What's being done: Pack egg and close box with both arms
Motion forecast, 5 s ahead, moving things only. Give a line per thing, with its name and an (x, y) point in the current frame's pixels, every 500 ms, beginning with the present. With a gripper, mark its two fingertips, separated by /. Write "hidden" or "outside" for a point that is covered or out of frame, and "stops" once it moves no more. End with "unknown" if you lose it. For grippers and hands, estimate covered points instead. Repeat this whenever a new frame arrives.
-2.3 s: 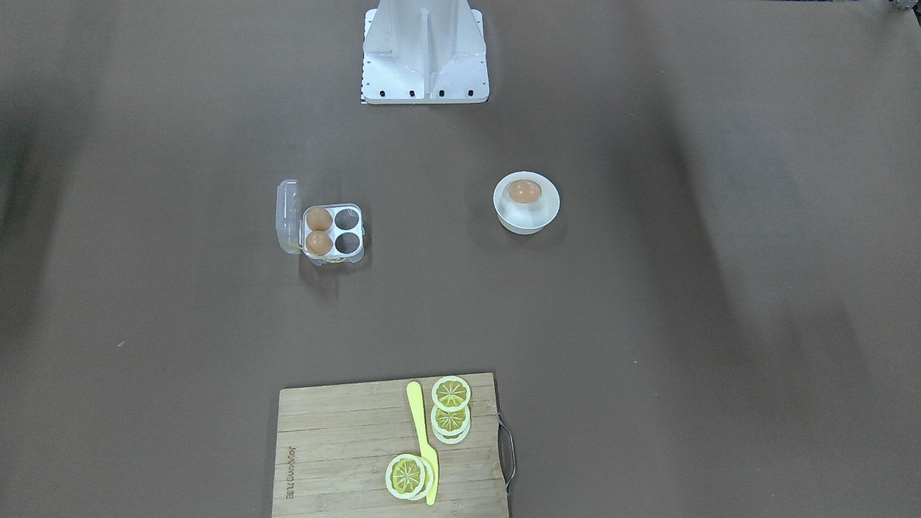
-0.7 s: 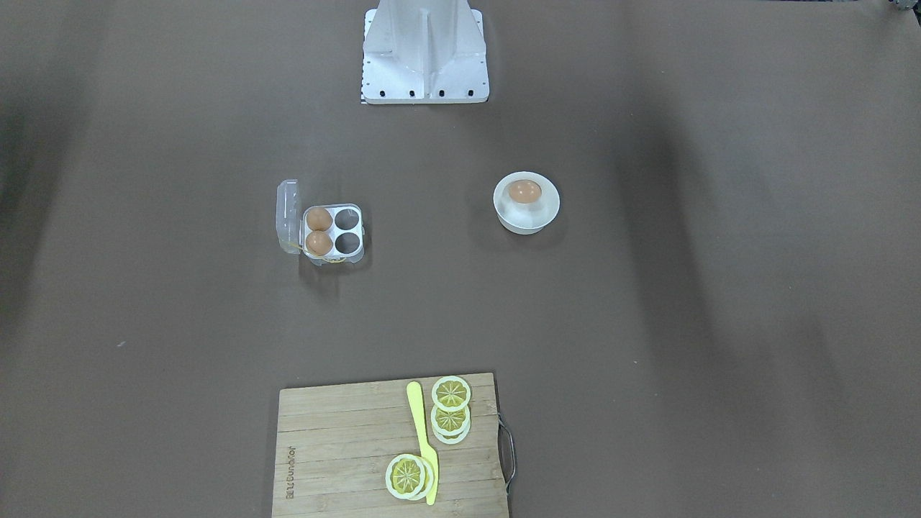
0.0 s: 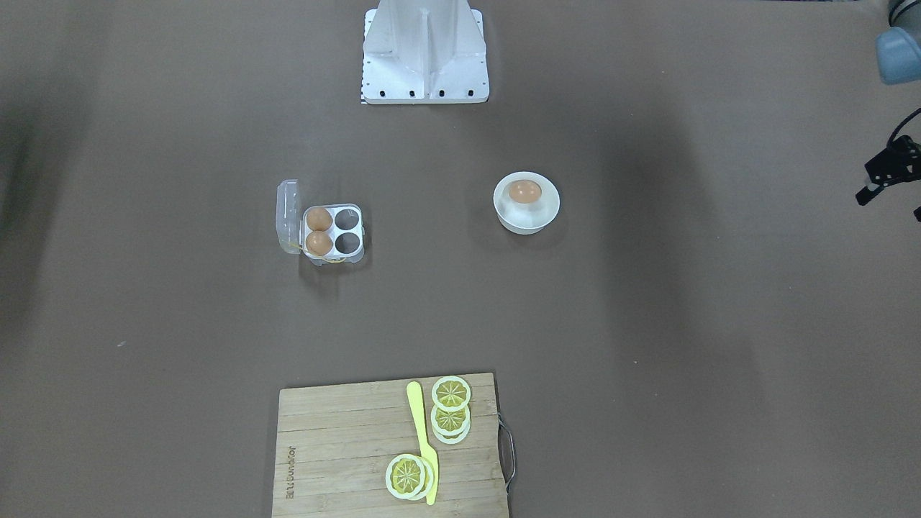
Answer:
robot's left gripper: (910, 218)/(857, 202) (780, 223)/(731, 193) (619, 221)/(586, 188) (549, 203)/(522, 172) (542, 201)/(520, 169) (542, 203)/(521, 169) (540, 205)/(522, 175) (537, 205)/(521, 177) (535, 209)/(520, 182) stops

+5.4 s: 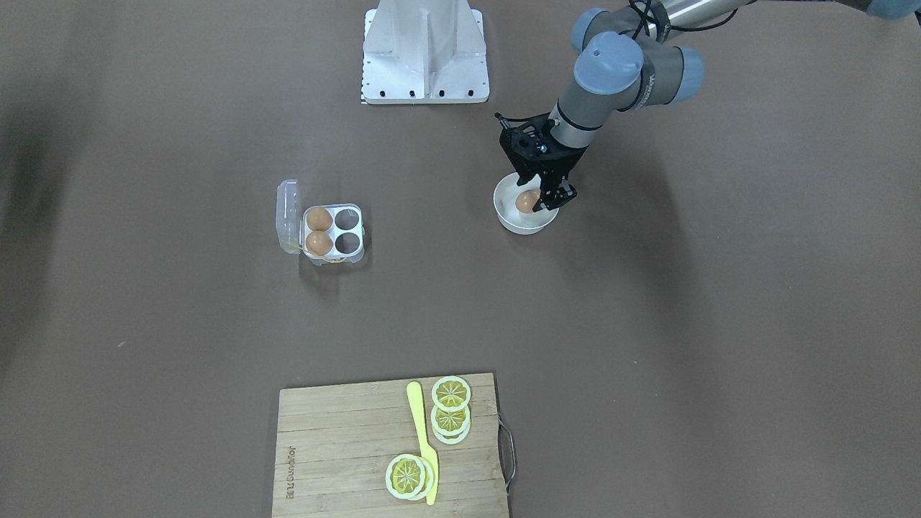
brown egg: (528, 201) (527, 201) (515, 196) (495, 190) (463, 185) (411, 184) (381, 189) (351, 194) (339, 201) (335, 206) (332, 211)
robot's left gripper: (535, 210)/(520, 186) (535, 209)/(522, 188) (536, 206)/(524, 190) (521, 195)/(508, 178) (475, 194)/(462, 176) (417, 189)/(405, 170) (384, 192)/(374, 173) (358, 203)/(349, 185) (348, 209)/(339, 191) (335, 214)/(326, 196) (339, 219)/(330, 201)

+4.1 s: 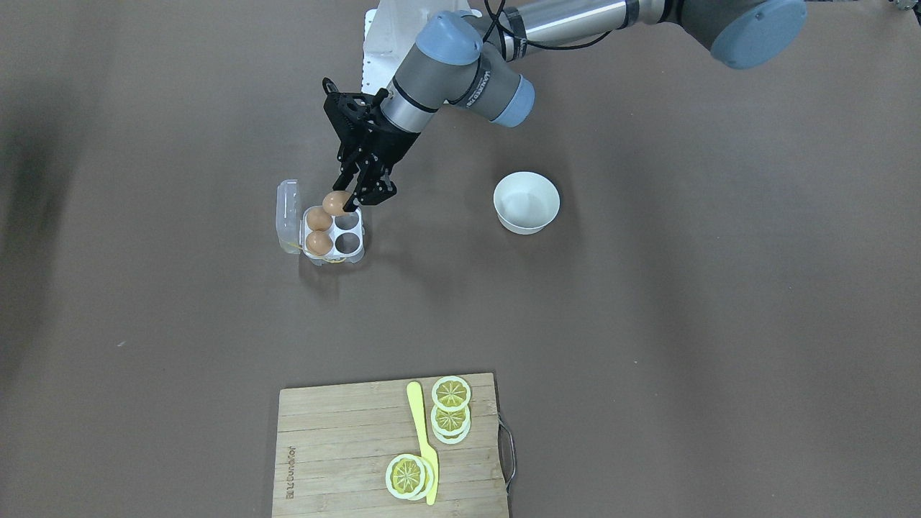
robot's left gripper: (345, 211)/(336, 193) (335, 215)/(325, 197) (339, 220)/(330, 202) (341, 221)/(331, 203) (341, 221)/(331, 204) (346, 225)/(328, 191) (347, 225)/(325, 186) (389, 227)/(352, 192) (570, 236)/(513, 218) (759, 247)/(700, 247) (855, 235)/(806, 245)
robot's right gripper: outside outside outside outside outside outside outside outside outside (70, 292)/(8, 306) (179, 257)/(165, 261)

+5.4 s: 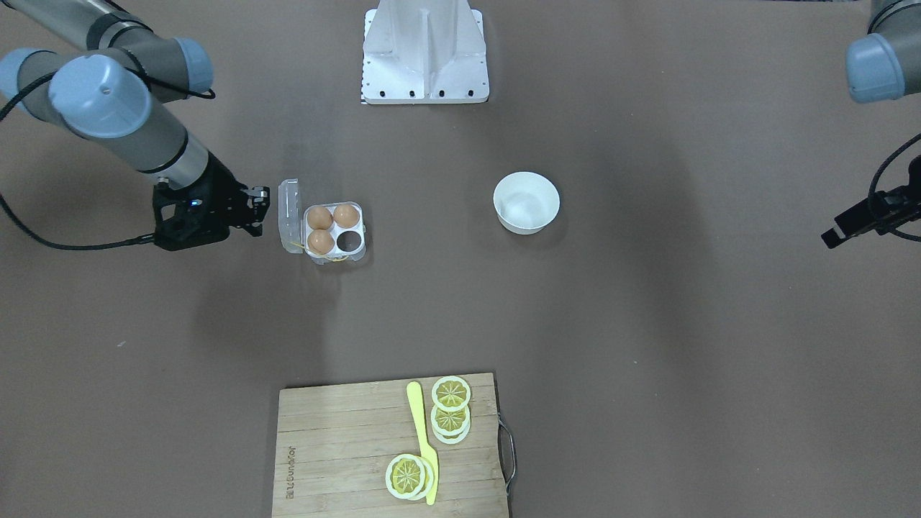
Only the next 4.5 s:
robot's left gripper: (874, 231)/(827, 243) (878, 232)/(833, 245) (889, 235)/(842, 247) outside/(874, 240) outside outside stops
robot's right gripper: (259, 233)/(259, 233) (324, 218)/(324, 218) (271, 246)/(271, 246) (124, 293)/(124, 293) outside outside outside outside stops

